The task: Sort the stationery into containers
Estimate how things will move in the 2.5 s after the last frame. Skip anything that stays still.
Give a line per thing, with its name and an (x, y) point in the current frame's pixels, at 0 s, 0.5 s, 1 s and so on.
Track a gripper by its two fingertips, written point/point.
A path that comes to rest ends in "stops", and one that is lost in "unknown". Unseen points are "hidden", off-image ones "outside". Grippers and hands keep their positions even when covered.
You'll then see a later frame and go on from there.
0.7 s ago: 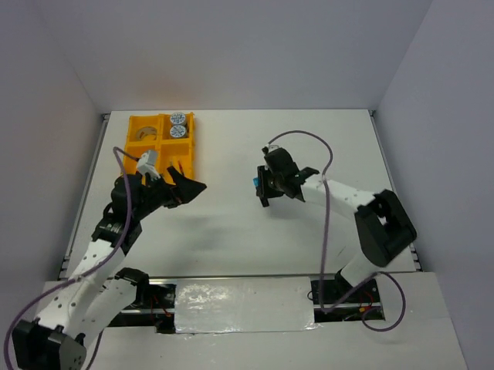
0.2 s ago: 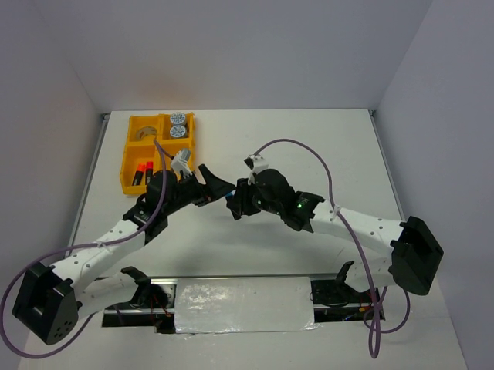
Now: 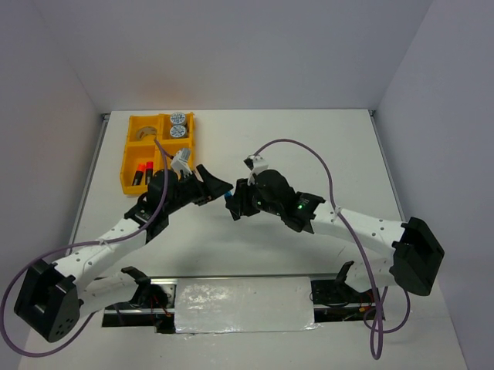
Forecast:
black highlighter with blue cap: (232, 206) (191, 178) (151, 153) (134, 161) (136, 172) (134, 174)
robot's left gripper: (222, 189)/(232, 186) (227, 184)/(230, 183) (132, 141)/(137, 139) (125, 145)/(133, 143) (114, 152)/(138, 145) (79, 171)/(112, 159)
robot's right gripper: (227, 205)/(233, 203) (218, 205)/(239, 198) (259, 195)/(280, 191) (259, 203)/(278, 196) (265, 206)/(285, 198) (320, 190)/(347, 185)

